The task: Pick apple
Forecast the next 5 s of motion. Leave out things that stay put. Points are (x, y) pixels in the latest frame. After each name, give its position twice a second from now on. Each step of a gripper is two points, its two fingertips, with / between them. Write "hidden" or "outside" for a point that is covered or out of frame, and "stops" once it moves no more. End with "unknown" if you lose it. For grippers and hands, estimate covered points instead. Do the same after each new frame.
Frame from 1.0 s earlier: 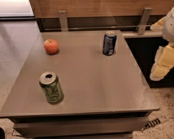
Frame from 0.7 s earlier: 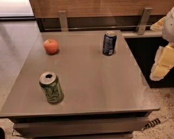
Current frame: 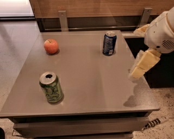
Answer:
robot gripper: (131, 78)/(134, 32) (104, 72)/(113, 29) (81, 59)/(95, 17) (73, 57)/(88, 18) (64, 55)/(80, 20) (59, 56)/(74, 25) (52, 60)/(66, 34) (49, 61)/(64, 37) (46, 60)/(62, 37) (43, 57)/(58, 37) (43, 53)/(52, 41)

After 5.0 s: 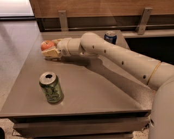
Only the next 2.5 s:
red apple: (48, 48) (46, 48) (46, 49) (45, 47) (44, 40) (44, 32)
robot gripper: (43, 53)/(52, 41) (42, 54)/(50, 42) (41, 54)/(50, 42) (41, 52)/(49, 40) (39, 45)/(48, 33) (40, 38)/(49, 26)

